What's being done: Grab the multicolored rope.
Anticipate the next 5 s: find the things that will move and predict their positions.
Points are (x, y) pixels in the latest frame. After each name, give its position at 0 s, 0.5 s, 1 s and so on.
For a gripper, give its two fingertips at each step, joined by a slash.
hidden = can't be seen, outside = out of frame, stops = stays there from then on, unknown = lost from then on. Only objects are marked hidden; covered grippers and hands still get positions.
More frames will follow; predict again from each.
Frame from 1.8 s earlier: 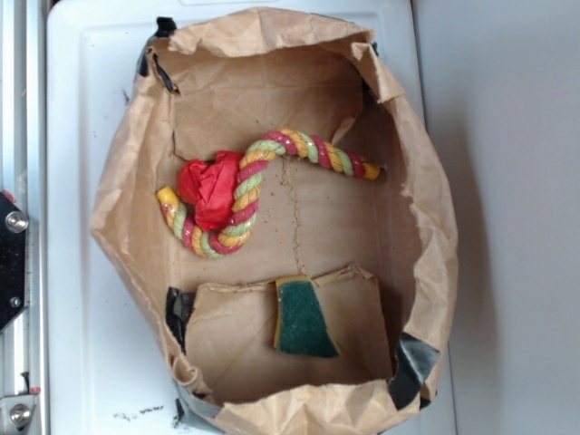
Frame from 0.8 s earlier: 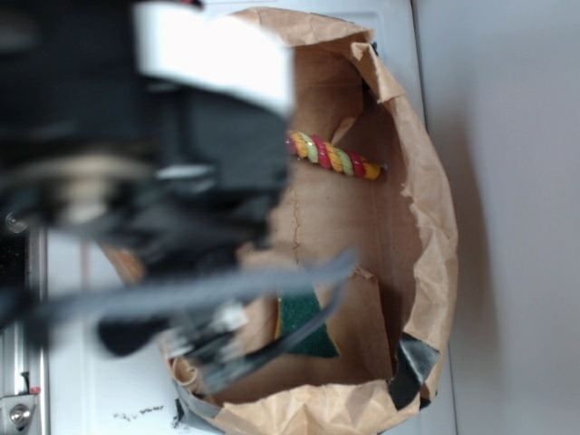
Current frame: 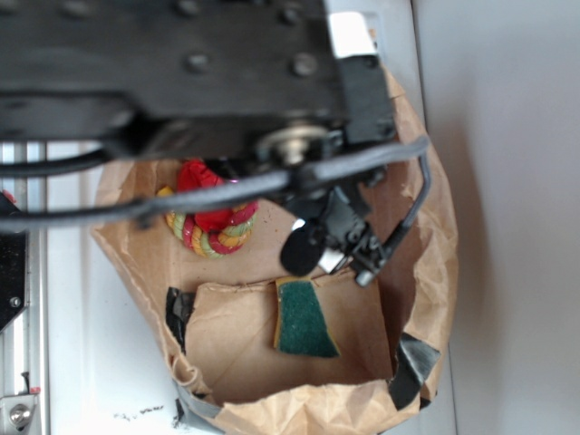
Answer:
multicolored twisted rope: (256, 184) (256, 184) (258, 185) (261, 186) (263, 188) (263, 189) (261, 193) stops
crumpled red paper: (211, 188) (211, 188) (211, 188) (212, 190) (213, 192) (212, 193) (207, 199) (204, 203) stops
robot's right gripper: (273, 125)/(353, 192) (284, 127)/(359, 183) (286, 136)/(352, 189) (276, 145)/(337, 197) (277, 149)/(338, 201) (281, 150)/(341, 203) (279, 153)/(335, 207) (276, 149)/(324, 196) (288, 154)/(313, 175) (292, 149)/(309, 166) (282, 136)/(300, 157)

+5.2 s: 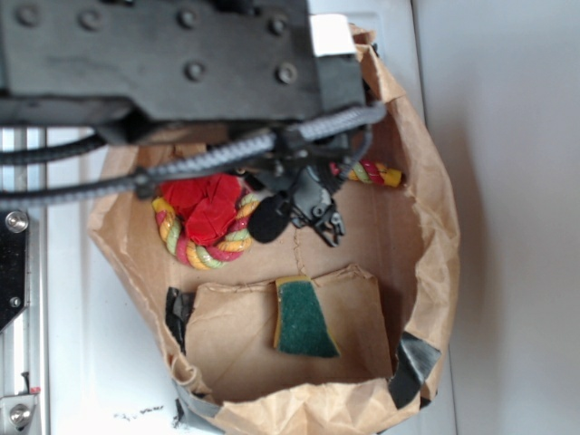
robot's right gripper: (283, 131)/(302, 153) (298, 127)/(342, 179) (323, 142)/(373, 207) (337, 141)/(382, 202) (316, 116)/(363, 175) (277, 125)/(329, 181) (261, 118)/(319, 169) (275, 112)/(332, 163) (287, 122)/(339, 174) (299, 125)/(343, 174) (306, 132)/(334, 164)

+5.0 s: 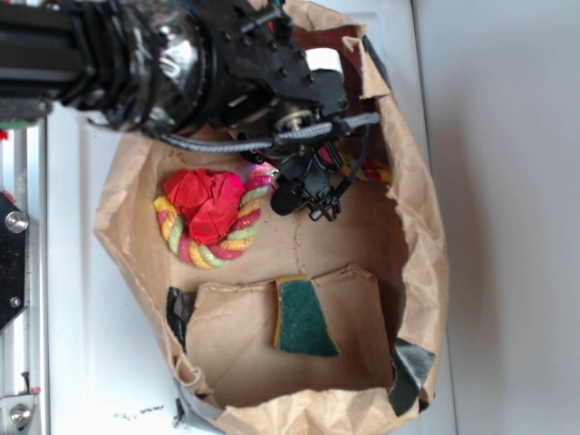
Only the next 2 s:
multicolored twisted rope: (262, 191) (261, 201) (259, 210) (252, 236) (245, 261)
crumpled red paper: (206, 203) (211, 195) (216, 188) hidden hidden
robot's right gripper: (306, 132)/(334, 164) (301, 138)/(323, 165) (295, 159)/(312, 198) (294, 186)/(308, 235) (287, 176)/(298, 228)

